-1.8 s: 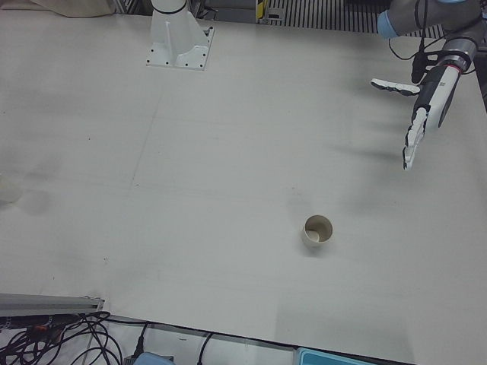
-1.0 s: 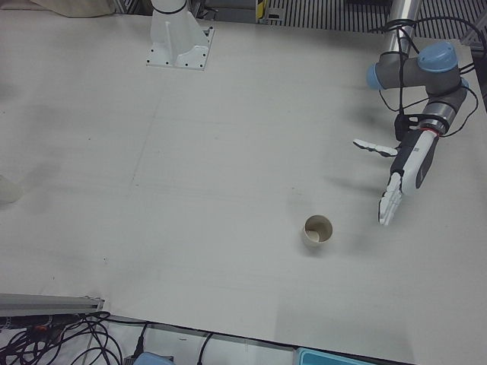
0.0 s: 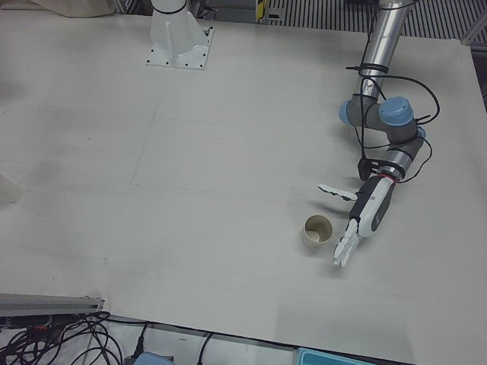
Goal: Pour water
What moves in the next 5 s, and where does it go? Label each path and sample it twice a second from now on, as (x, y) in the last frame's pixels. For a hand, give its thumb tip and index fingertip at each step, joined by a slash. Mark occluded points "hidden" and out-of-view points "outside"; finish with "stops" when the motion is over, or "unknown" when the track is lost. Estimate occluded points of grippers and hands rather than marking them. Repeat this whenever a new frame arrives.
beige cup: (317, 231) (317, 231) (317, 231) (317, 231) (318, 229) (318, 226) (318, 223) (319, 221) stops
right robot hand: (319, 186)/(336, 261) (312, 193)/(328, 265) (307, 201)/(320, 268) (315, 209)/(312, 252) (314, 212)/(308, 244) (309, 212)/(308, 240) (306, 211)/(308, 238) (307, 209)/(309, 235) (307, 206)/(309, 233) stops

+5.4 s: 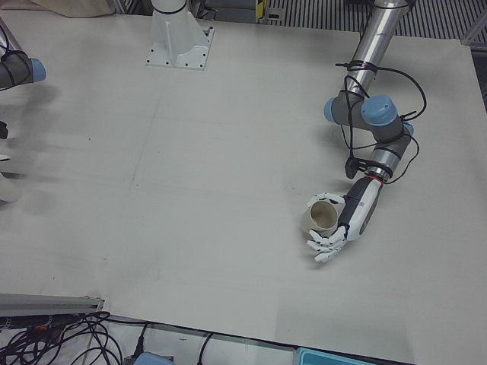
beige cup: (320, 217) (320, 217) (320, 217) (321, 217) (321, 217) (322, 217) (322, 217) (295, 211) (258, 202) (222, 193) (196, 183)
translucent white pitcher: (2, 186) (3, 182) (5, 179) (5, 177) (2, 176) (2, 174) (2, 173) (2, 171) (1, 168) (0, 165) (0, 157)
left robot hand: (11, 158)/(0, 209) (12, 159)/(0, 205) (14, 160)/(0, 202) (14, 159)/(0, 198) (14, 156)/(0, 195) (14, 160)/(0, 191) (14, 165)/(0, 188) (11, 162)/(0, 183) (7, 156)/(0, 177) (3, 150)/(0, 172) (8, 141)/(0, 162)
right robot hand: (307, 205)/(310, 231) (308, 205)/(310, 231) (308, 205)/(310, 231) (308, 205)/(311, 231) (308, 205)/(311, 231) (309, 205)/(312, 231) (310, 205)/(313, 230) (286, 198)/(284, 223) (253, 188)/(246, 214) (220, 178)/(208, 204) (196, 169)/(182, 193)

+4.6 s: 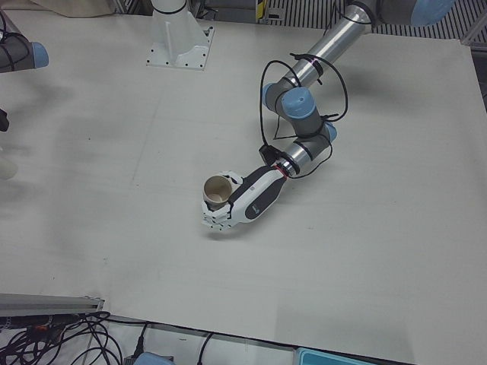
beige cup: (218, 192) (193, 182) (177, 171) (164, 161) (152, 152) (148, 148) (144, 145) (180, 160) (252, 191) (296, 205) (319, 207)
translucent white pitcher: (0, 165) (0, 155) (10, 143) (23, 129) (33, 116) (27, 113) (20, 109) hidden hidden hidden hidden
left robot hand: (2, 150)/(0, 171) (9, 140)/(0, 161) (20, 129)/(12, 147) (33, 118)/(26, 132) (43, 108)/(38, 119) (37, 104)/(31, 116) (30, 101)/(25, 114) outside outside outside outside
right robot hand: (216, 177)/(204, 203) (193, 168)/(179, 192) (179, 158)/(162, 180) (167, 148)/(148, 169) (157, 139)/(135, 159) (153, 136)/(130, 156) (150, 133)/(126, 154) (183, 147)/(163, 170) (251, 175)/(237, 202) (292, 189)/(283, 216) (311, 191)/(306, 218)

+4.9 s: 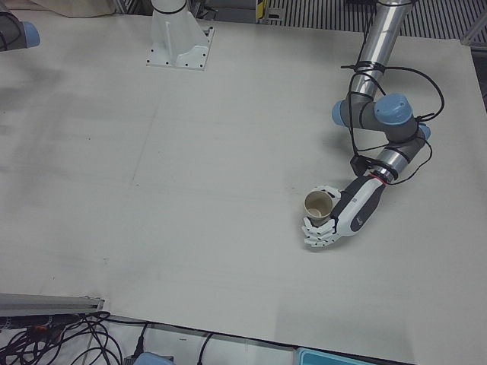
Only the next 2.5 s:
right robot hand: (311, 192)/(305, 218) (312, 190)/(309, 218) (312, 189)/(312, 217) (320, 188)/(326, 224) (340, 187)/(358, 246) (360, 186)/(390, 268)

